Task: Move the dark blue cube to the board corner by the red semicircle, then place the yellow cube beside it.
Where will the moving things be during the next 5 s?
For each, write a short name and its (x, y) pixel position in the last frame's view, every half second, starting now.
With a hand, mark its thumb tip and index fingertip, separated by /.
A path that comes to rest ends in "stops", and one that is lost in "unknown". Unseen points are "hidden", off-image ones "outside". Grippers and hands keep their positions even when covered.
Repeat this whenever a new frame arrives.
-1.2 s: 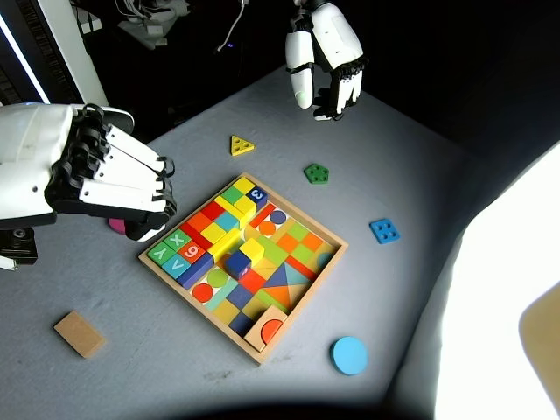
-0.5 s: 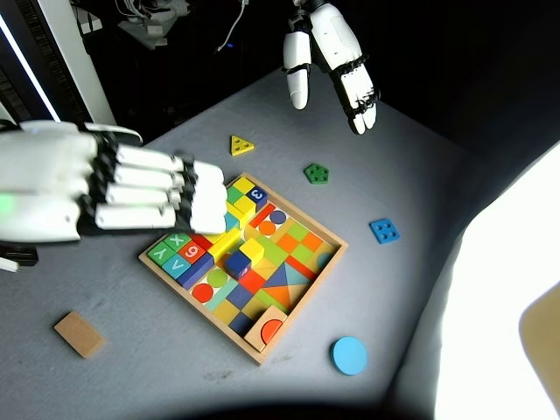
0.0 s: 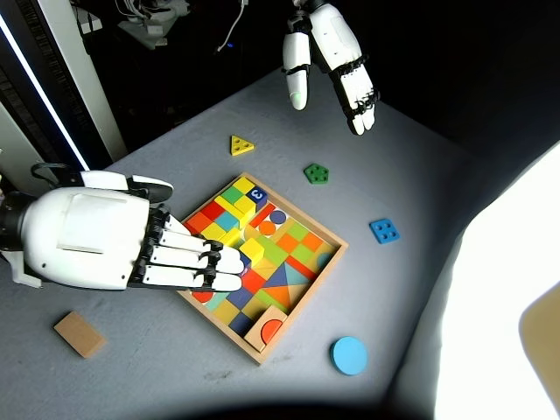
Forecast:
dark blue cube: (238, 264) hidden hidden hidden hidden hidden (242, 323) (242, 323) (242, 323) (242, 323) hidden
left robot hand: (170, 190)/(200, 241) (194, 196)/(224, 245) (218, 202)/(248, 249) (216, 216)/(246, 264) (214, 233)/(243, 283) (215, 254)/(243, 308) (220, 251)/(249, 308) (232, 214)/(267, 266) (231, 191)/(269, 239) (227, 195)/(262, 241) (229, 215)/(262, 263)

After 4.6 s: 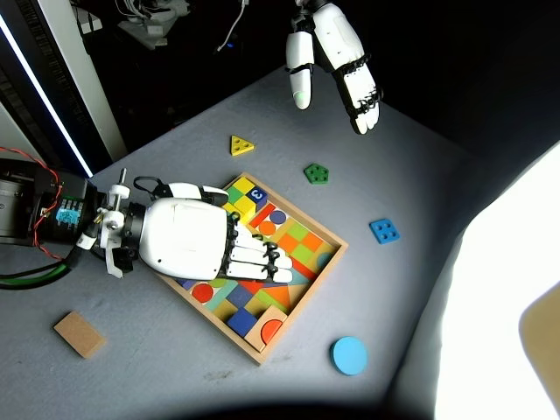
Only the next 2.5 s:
left robot hand: (227, 197)/(261, 242) (229, 220)/(262, 268) (231, 240)/(263, 290) (226, 244)/(258, 297) (199, 230)/(231, 295) (171, 216)/(203, 294)

